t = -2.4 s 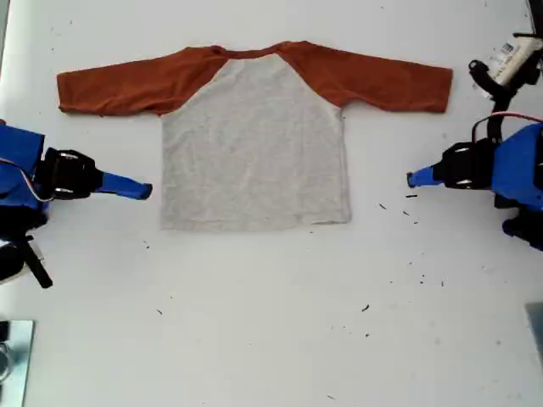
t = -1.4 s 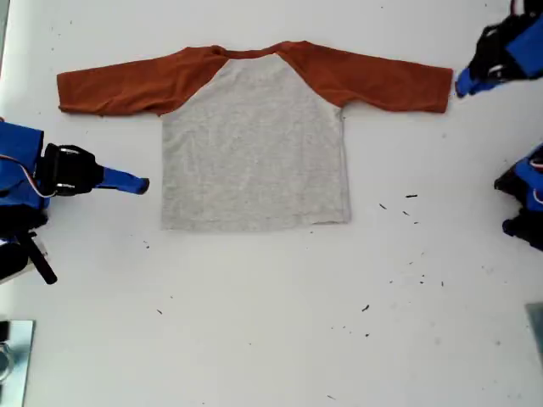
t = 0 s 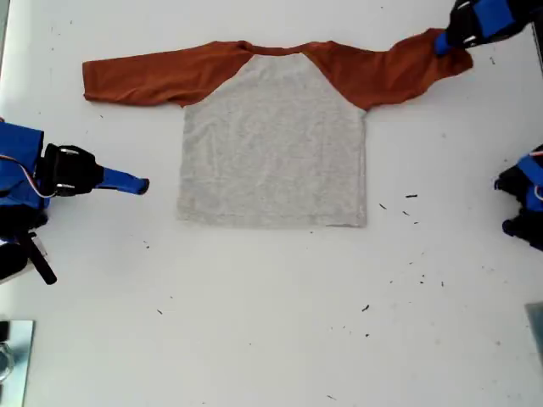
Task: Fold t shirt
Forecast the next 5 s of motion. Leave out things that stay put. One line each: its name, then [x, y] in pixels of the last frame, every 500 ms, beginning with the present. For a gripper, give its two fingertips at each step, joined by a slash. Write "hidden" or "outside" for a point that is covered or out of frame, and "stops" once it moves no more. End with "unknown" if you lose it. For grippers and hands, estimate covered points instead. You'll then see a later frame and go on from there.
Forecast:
grey shirt with rust sleeves: [273, 122] [255, 132] [255, 132] [255, 132] [255, 132] [255, 132] [255, 132] [254, 132] [257, 133] [270, 142] [270, 142]
robot's left gripper: [144, 194]/[144, 194] [144, 194]/[144, 194] [144, 194]/[144, 194] [142, 197]/[142, 197] [119, 124]/[142, 112] [79, 99]/[105, 73] [87, 104]/[108, 82] [91, 97]/[92, 95] [149, 61]/[149, 60] [262, 124]/[287, 121] [180, 120]/[191, 116]
robot's right gripper: [447, 36]/[443, 37] [285, 132]/[265, 146] [392, 109]/[381, 110] [431, 167]/[427, 167] [425, 163]/[422, 164] stops

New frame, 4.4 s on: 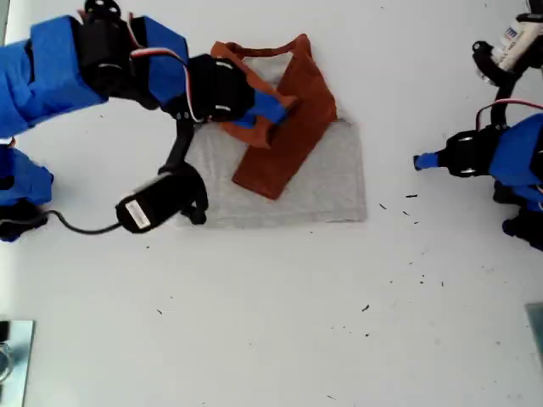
grey shirt with rust sleeves: [270, 142] [270, 142] [270, 142] [270, 142] [270, 142] [270, 142] [269, 162] [263, 193] [258, 176] [254, 147] [253, 141]
robot's left gripper: [257, 124]/[273, 122] [203, 105]/[215, 101] [134, 160]/[134, 160] [158, 165]/[160, 165] [175, 199]/[204, 200] [179, 213]/[196, 214] [194, 232]/[196, 232] [183, 287]/[184, 287] [171, 145]/[175, 144] [120, 85]/[131, 71] [148, 182]/[148, 182]
robot's right gripper: [424, 163]/[421, 163] [424, 163]/[421, 163] [424, 163]/[421, 163] [409, 161]/[402, 162] [373, 181]/[339, 191] [356, 199]/[339, 205] [352, 213]/[348, 215] [351, 241]/[348, 244] [334, 112]/[319, 114] [407, 51]/[381, 39] [408, 144]/[395, 143]

